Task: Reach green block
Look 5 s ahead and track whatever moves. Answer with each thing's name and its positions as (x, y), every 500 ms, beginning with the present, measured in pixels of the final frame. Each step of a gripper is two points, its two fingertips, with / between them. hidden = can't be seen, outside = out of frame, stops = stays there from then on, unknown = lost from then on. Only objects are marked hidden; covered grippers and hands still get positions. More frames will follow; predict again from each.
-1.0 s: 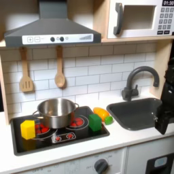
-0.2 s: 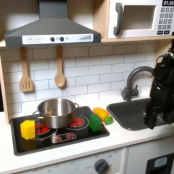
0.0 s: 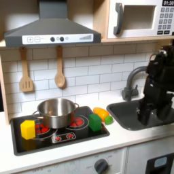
gripper: (143, 122)/(157, 117) (126, 115)/(140, 111) (109, 108)/(123, 105) (101, 107)/(114, 104) (95, 106)/(108, 103) (90, 108)/(103, 105) (90, 110)/(102, 107) (89, 115)/(102, 112) (88, 119)/(100, 116) (88, 123)/(100, 119) (89, 123)/(101, 120)

